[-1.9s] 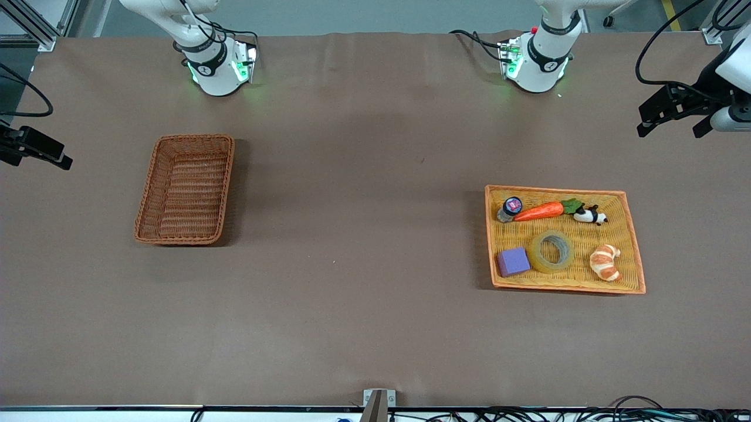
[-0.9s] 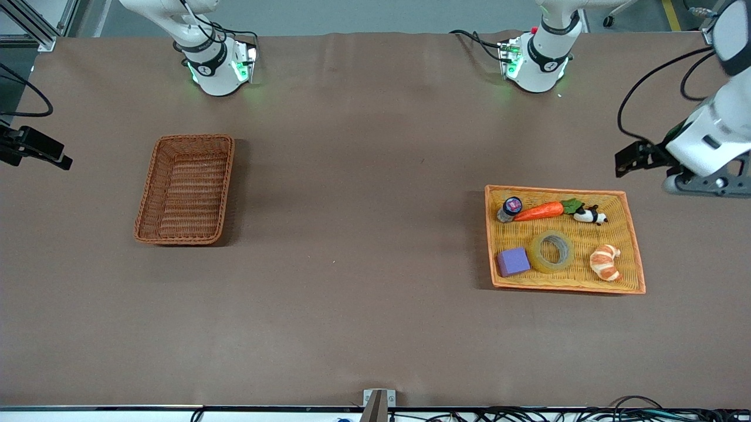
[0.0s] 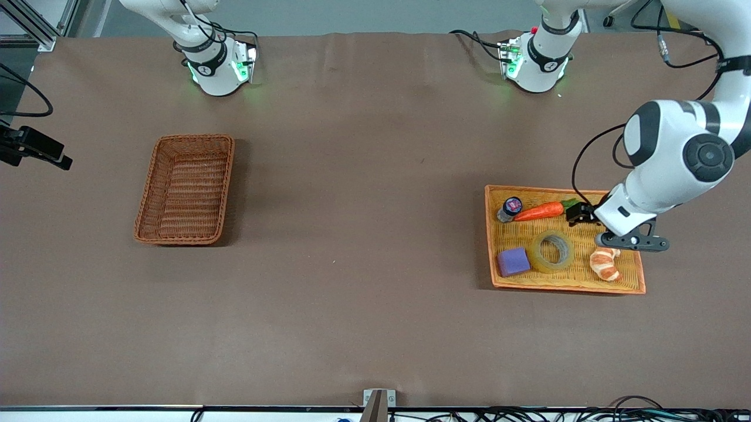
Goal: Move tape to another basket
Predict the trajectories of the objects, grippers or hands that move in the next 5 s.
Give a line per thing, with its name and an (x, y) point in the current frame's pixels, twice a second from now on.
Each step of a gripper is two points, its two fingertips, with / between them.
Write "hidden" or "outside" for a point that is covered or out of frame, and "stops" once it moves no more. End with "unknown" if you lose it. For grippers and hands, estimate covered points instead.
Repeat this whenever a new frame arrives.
yellowish tape roll: (550, 251) (550, 251) (550, 251) (550, 252) (513, 244) (454, 230) (403, 219) (383, 220) (362, 222) stops
robot's left gripper: (572, 223)/(609, 226) (572, 244)/(605, 245) (559, 249)/(590, 251) (559, 251)/(572, 252) (561, 246)/(569, 247) (505, 227)/(513, 227) (402, 213)/(410, 212) (371, 218)/(380, 216) (374, 239)/(407, 231) (505, 252)/(546, 236) (584, 228)/(631, 214)
robot's right gripper: (21, 161)/(68, 165) (21, 161)/(68, 165) (21, 161)/(67, 165) (21, 161)/(67, 165) (20, 161)/(67, 165) (20, 161)/(67, 165) (20, 161)/(66, 165) (20, 161)/(66, 165) (28, 162)/(74, 165) (125, 184)/(169, 176) (257, 211)/(296, 208)

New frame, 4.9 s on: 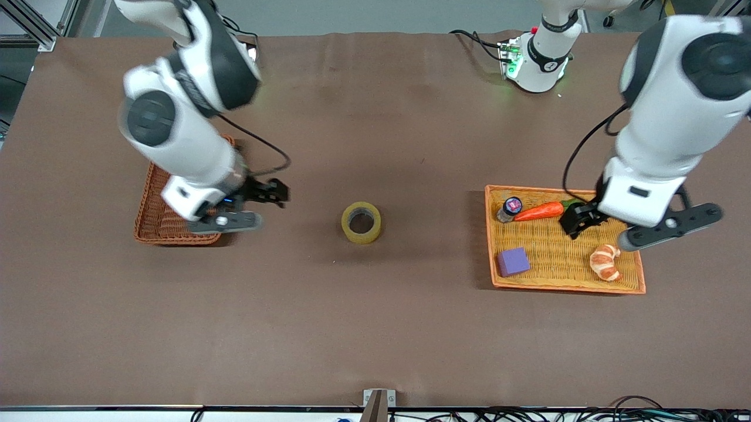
yellowish tape roll: (361, 222) (361, 222) (361, 222) (340, 219) (292, 212) (245, 204) (215, 196) (204, 187) (194, 179) stops
robot's left gripper: (575, 233)/(621, 218) (651, 190)/(703, 183) (676, 165)/(727, 164) (665, 164)/(716, 164) (665, 165)/(717, 164) (656, 164)/(707, 165) (652, 165)/(703, 166) (647, 166)/(698, 167) stops
robot's right gripper: (243, 208)/(282, 204) (326, 214)/(358, 212) (333, 220)/(363, 217) (336, 225)/(361, 222) (341, 223)/(348, 223) (270, 212)/(279, 213) (166, 194)/(174, 193) (162, 185)/(169, 184) (175, 185)/(182, 184) (178, 188)/(187, 186) (148, 189)/(179, 184)

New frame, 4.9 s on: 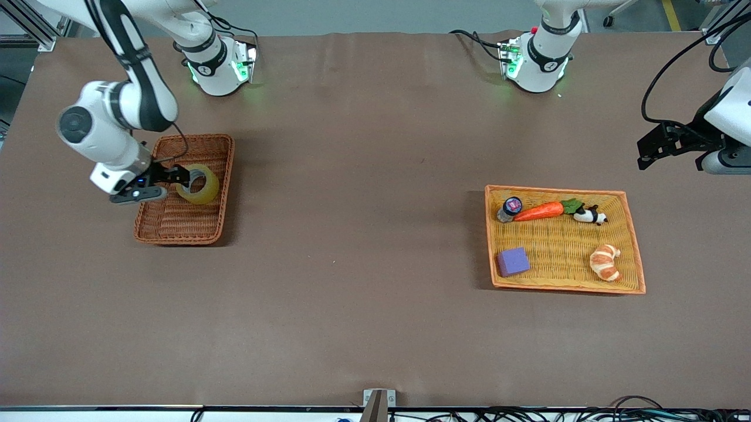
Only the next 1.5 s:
robot's left gripper: (642, 166)/(695, 166) (640, 158)/(693, 159) (633, 150)/(683, 152) (639, 149)/(692, 151)
robot's right gripper: (156, 189)/(185, 184) (79, 183)/(119, 184) (20, 155)/(69, 161) (8, 161)/(57, 168)

